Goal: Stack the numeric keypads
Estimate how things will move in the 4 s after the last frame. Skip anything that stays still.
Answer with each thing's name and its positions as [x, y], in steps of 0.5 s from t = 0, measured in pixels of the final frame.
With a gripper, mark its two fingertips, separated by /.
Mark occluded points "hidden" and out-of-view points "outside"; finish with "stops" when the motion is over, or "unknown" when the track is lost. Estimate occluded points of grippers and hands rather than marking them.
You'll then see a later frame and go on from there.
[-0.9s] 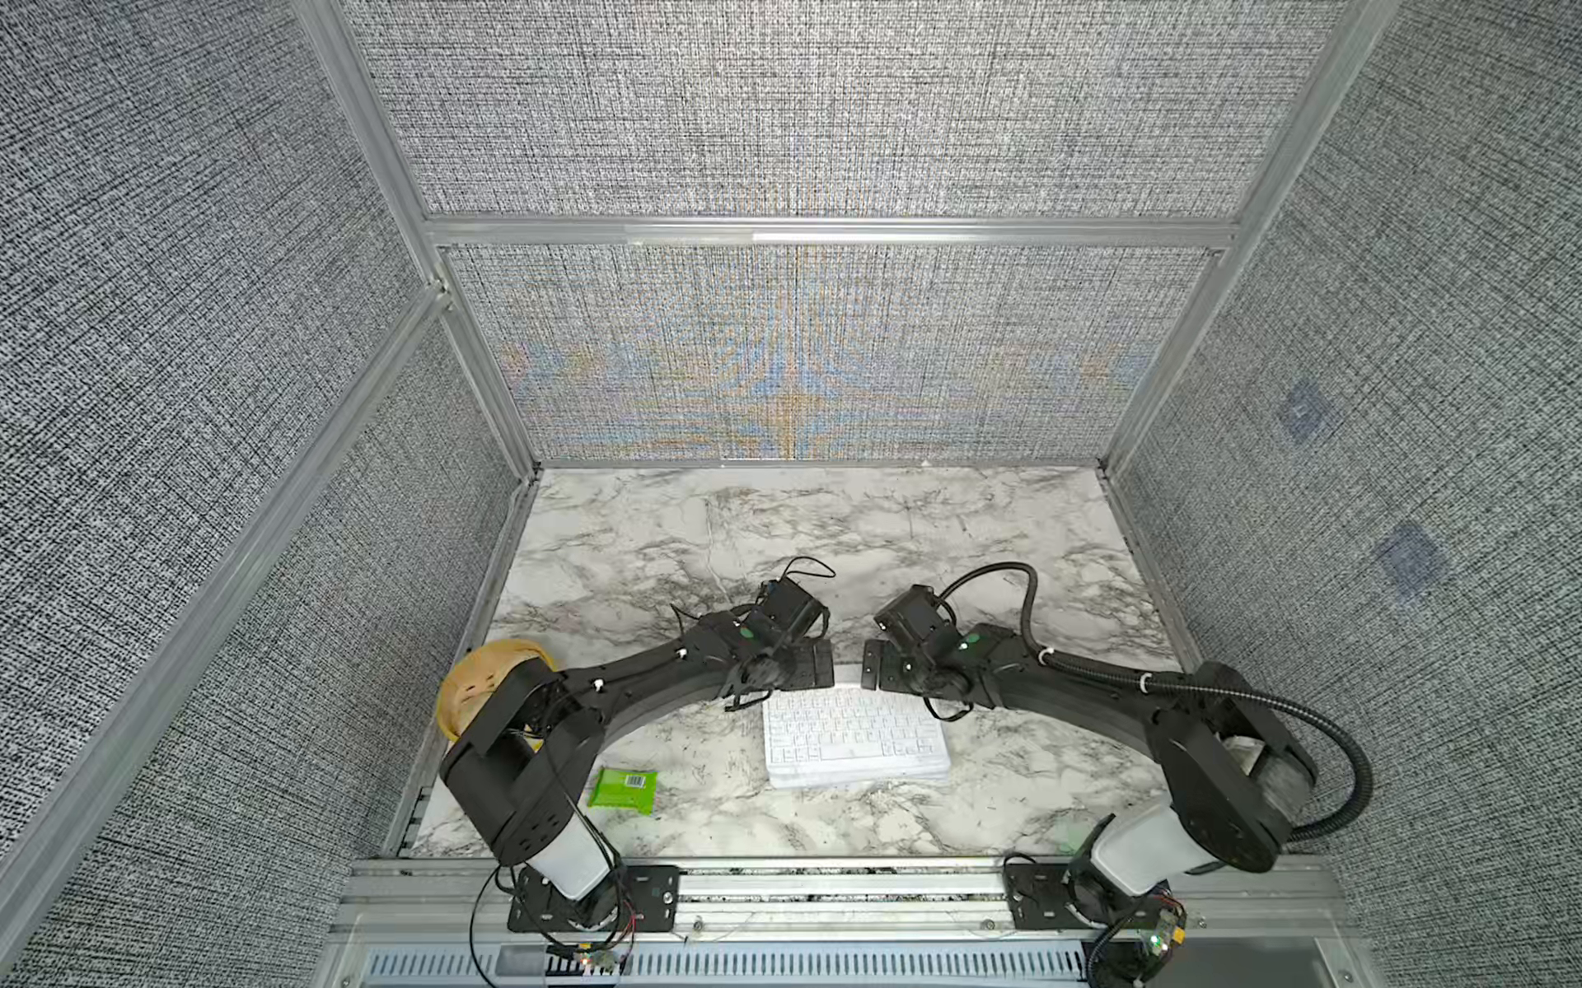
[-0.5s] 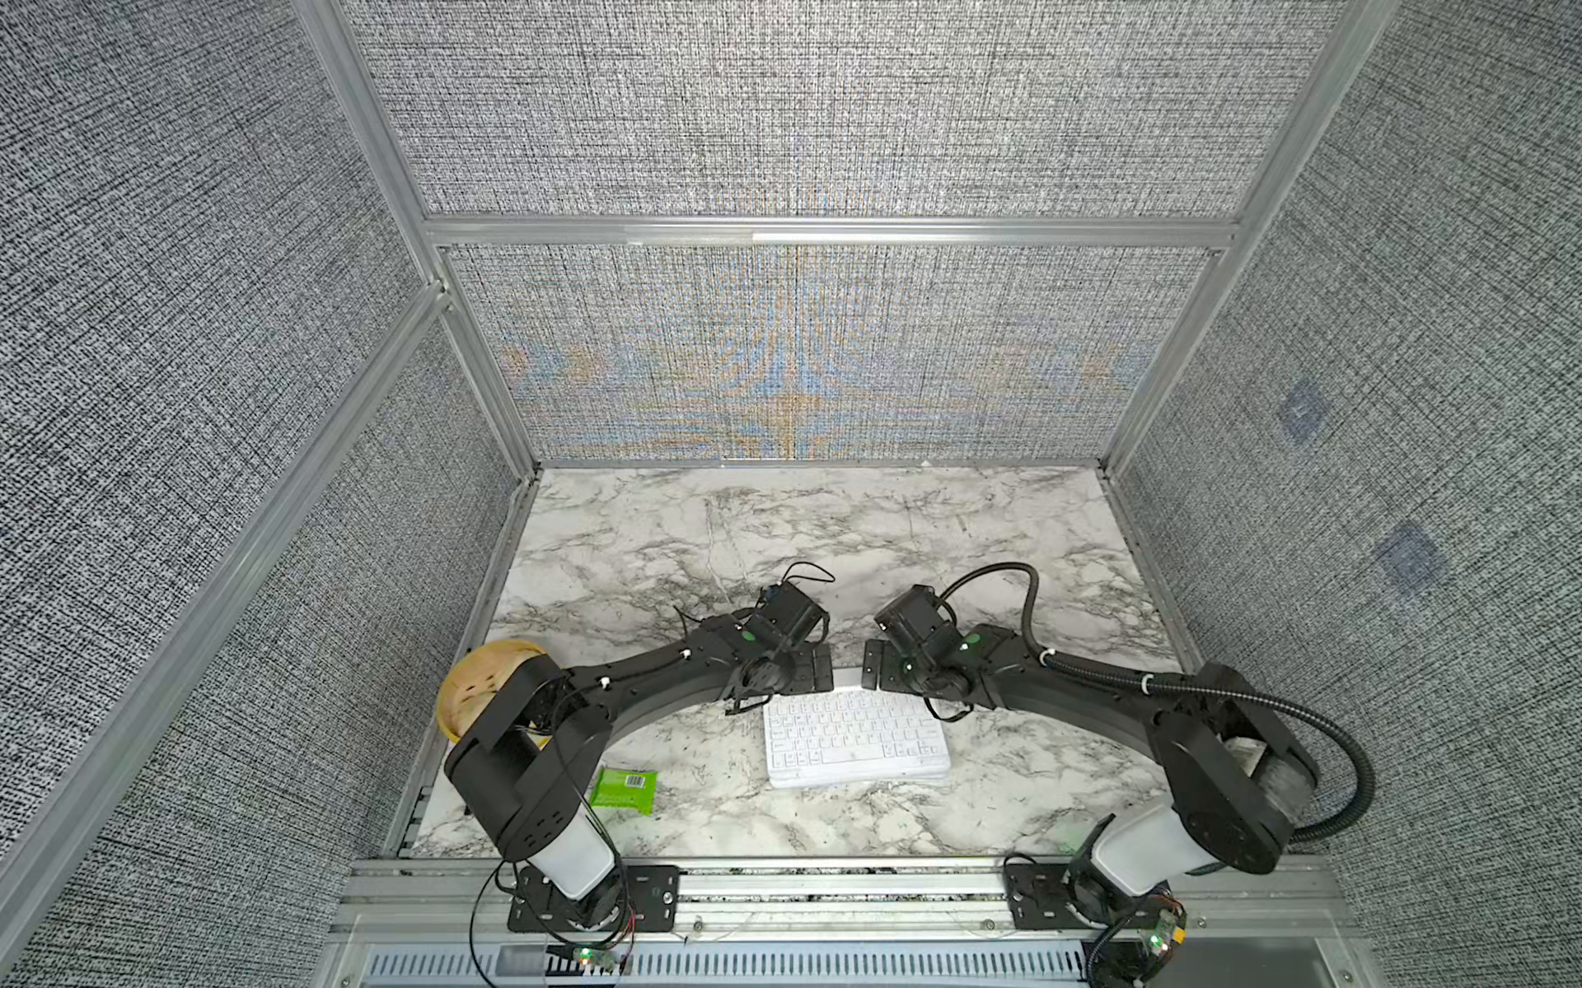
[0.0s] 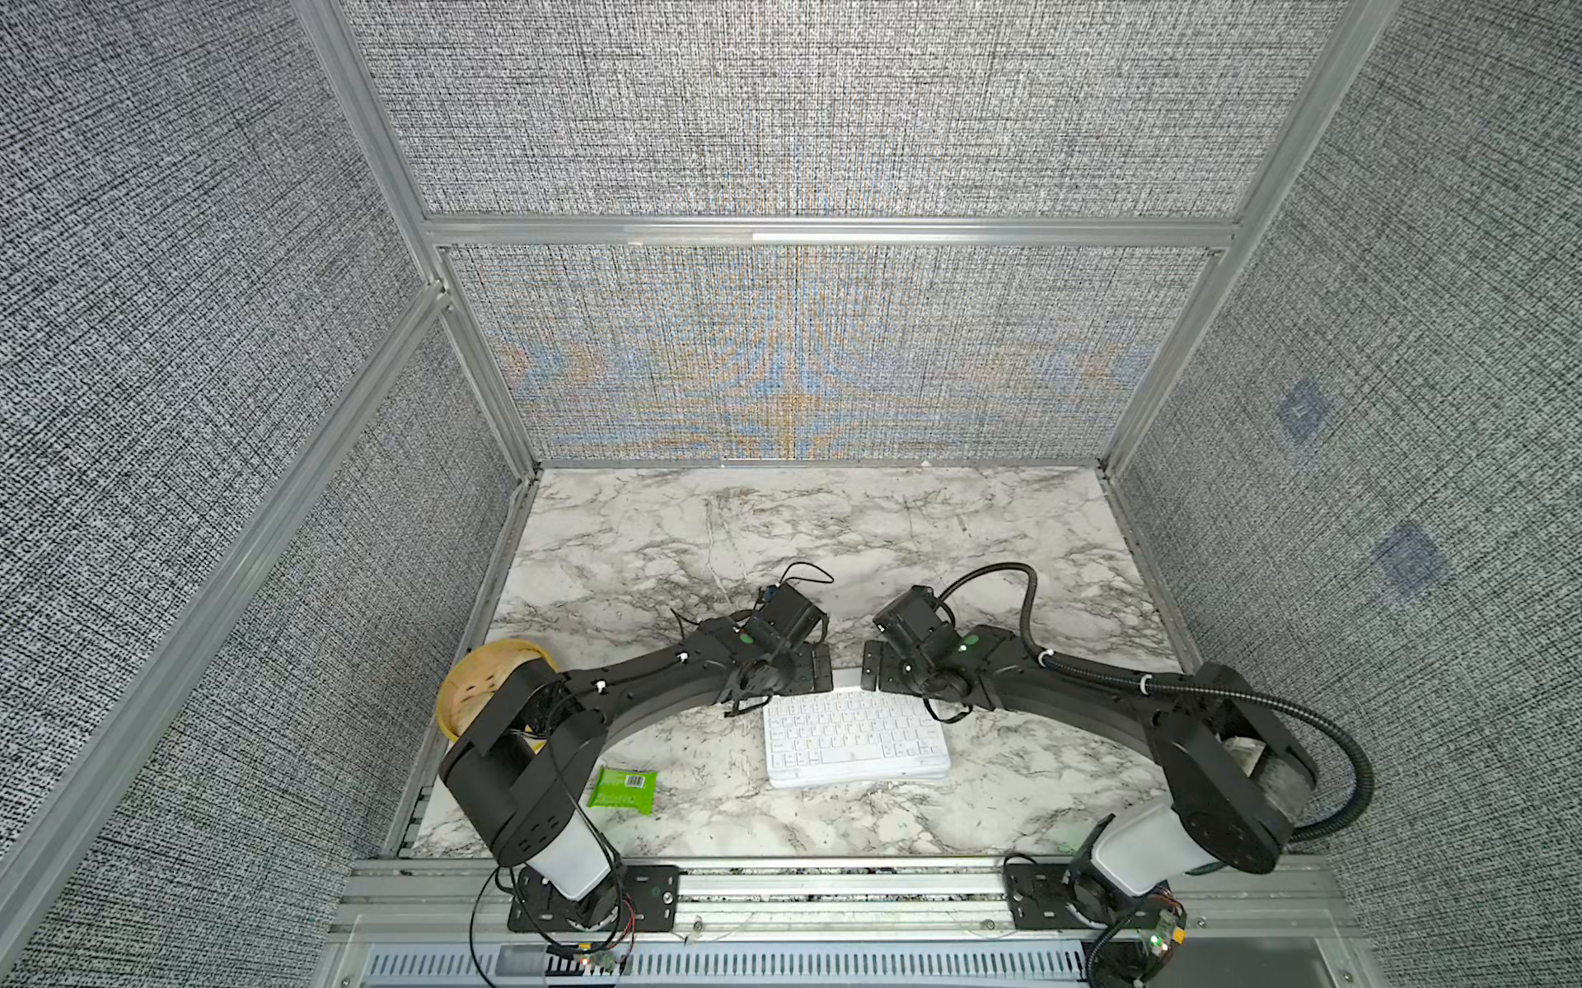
robot's left gripper: [764, 679]/[825, 673] [765, 683]/[826, 676] [768, 669]/[829, 663] [666, 578]/[733, 576] [553, 612]/[618, 599] [559, 609]/[623, 596] stops
robot's right gripper: [866, 666]/[926, 674] [867, 668]/[927, 677] [870, 665]/[930, 673] [921, 612]/[987, 617] [997, 610]/[1067, 625] [1002, 617]/[1072, 628] [1002, 608]/[1070, 610] [994, 605]/[1055, 604] [996, 594]/[1056, 594]

